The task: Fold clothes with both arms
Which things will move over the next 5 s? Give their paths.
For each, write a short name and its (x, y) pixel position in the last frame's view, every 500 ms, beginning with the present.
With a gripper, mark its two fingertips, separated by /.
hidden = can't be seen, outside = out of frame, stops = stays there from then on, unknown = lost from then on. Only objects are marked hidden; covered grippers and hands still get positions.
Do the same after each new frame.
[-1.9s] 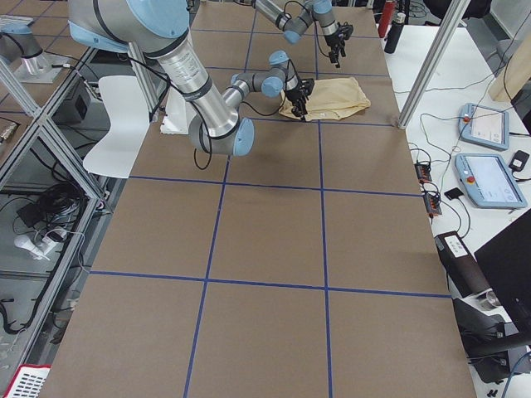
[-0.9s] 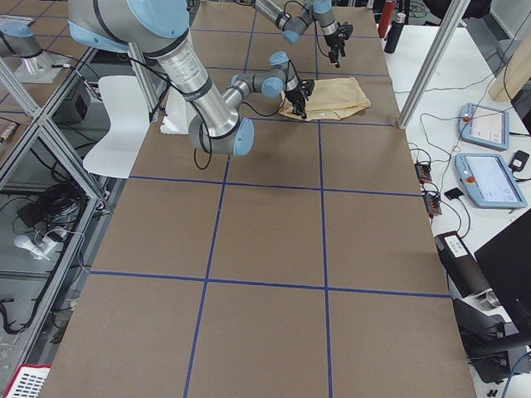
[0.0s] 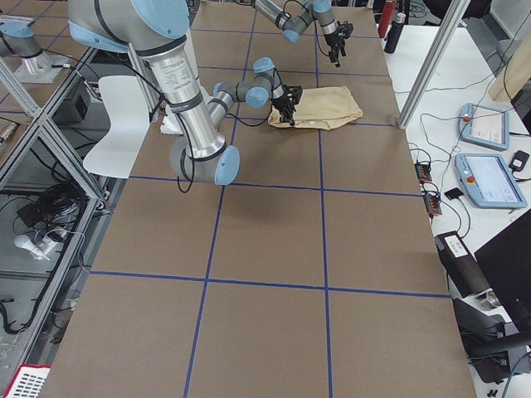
pale yellow shirt: (317, 108) (309, 113) (301, 118) stops
robot's right gripper: (293, 125)/(293, 125) (273, 130)/(273, 130) (286, 118)/(284, 127) (315, 113)/(311, 124) (319, 121)/(316, 131) (319, 125)/(316, 134) (317, 130)/(315, 136) (318, 137)/(318, 142) (312, 120)/(310, 128) (298, 123)/(295, 131) (297, 127)/(295, 134)

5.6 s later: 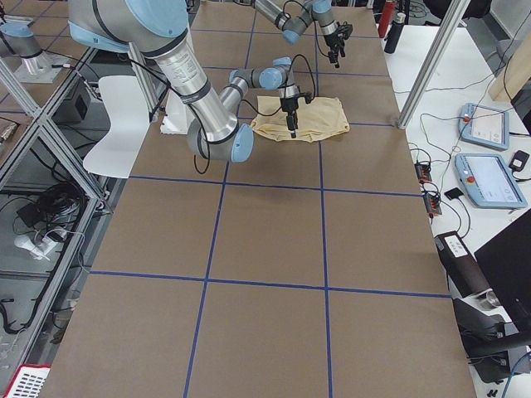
robot's left gripper: (343, 59)/(338, 69) (343, 59)/(338, 69) (337, 57)/(332, 66) (301, 63)/(297, 68) (268, 83)/(267, 89) (260, 95)/(259, 100) (262, 98)/(261, 102) stops
robot's right gripper: (296, 133)/(294, 138) (292, 143)/(290, 148) (289, 126)/(288, 137) (285, 123)/(282, 139) stops

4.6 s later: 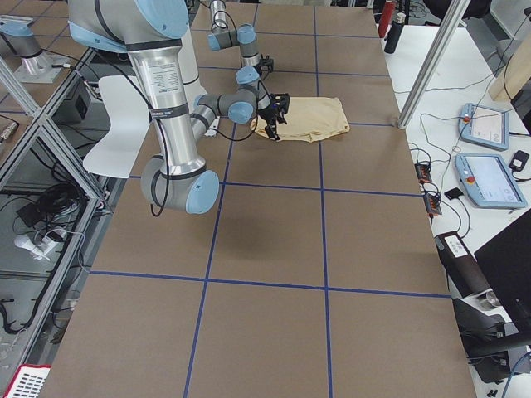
pale yellow shirt: (300, 119) (300, 119) (300, 119) (300, 119) (300, 119) (300, 119) (299, 118) (287, 115) (277, 113) (279, 115) (282, 117)
robot's left gripper: (260, 98)/(260, 102) (260, 100)/(260, 101) (260, 100)/(260, 100) (260, 100)/(260, 100) (260, 100)/(260, 100) (260, 99)/(260, 100) (260, 99)/(260, 99) (257, 91)/(257, 91) (245, 70)/(245, 70) (260, 76)/(260, 76) (283, 79)/(283, 80)
robot's right gripper: (281, 124)/(278, 139) (281, 124)/(278, 140) (276, 125)/(271, 140) (274, 128)/(268, 141) (274, 131)/(269, 142) (272, 134)/(271, 136) (272, 134)/(272, 134) (269, 123)/(269, 124) (246, 104)/(246, 105) (264, 114)/(264, 114) (283, 120)/(282, 121)

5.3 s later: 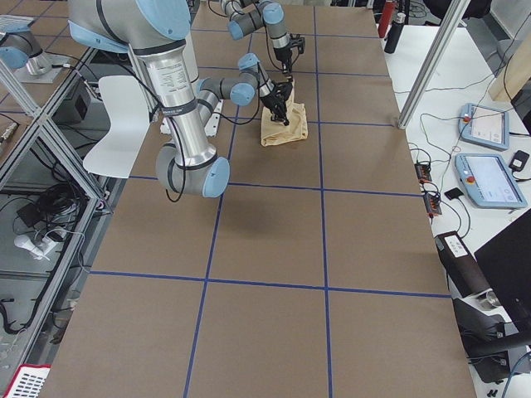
robot's left gripper: (291, 82)/(291, 83) (301, 88)/(301, 88) (312, 76)/(308, 84) (314, 69)/(308, 79) (314, 68)/(307, 79) (314, 68)/(307, 79) (313, 68)/(307, 78) (312, 62)/(305, 72) (314, 39)/(306, 49) (318, 2)/(309, 13) outside
robot's right gripper: (288, 125)/(287, 125) (294, 130)/(294, 130) (299, 118)/(297, 127) (291, 105)/(287, 118) (296, 119)/(292, 130) (327, 137)/(329, 148) (334, 137)/(338, 148) (330, 142)/(333, 157) (313, 190)/(321, 209) (284, 238)/(289, 265) (275, 243)/(277, 271)

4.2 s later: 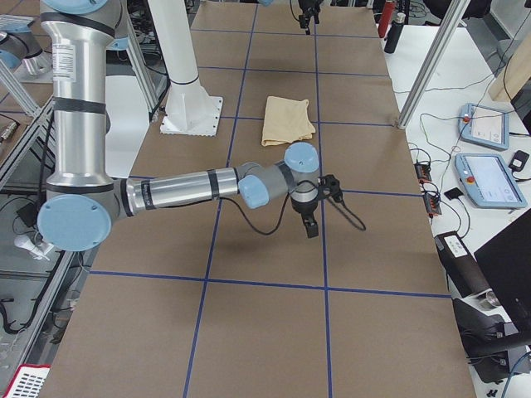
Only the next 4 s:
robot's left gripper: (318, 24)/(309, 34) outside/(307, 4) outside outside outside outside outside outside outside
robot's right gripper: (301, 215)/(309, 237) (278, 242)/(281, 270) (274, 246)/(276, 274) (273, 252)/(274, 279) (269, 255)/(270, 283) (267, 250)/(267, 278) (266, 246)/(265, 274) stops

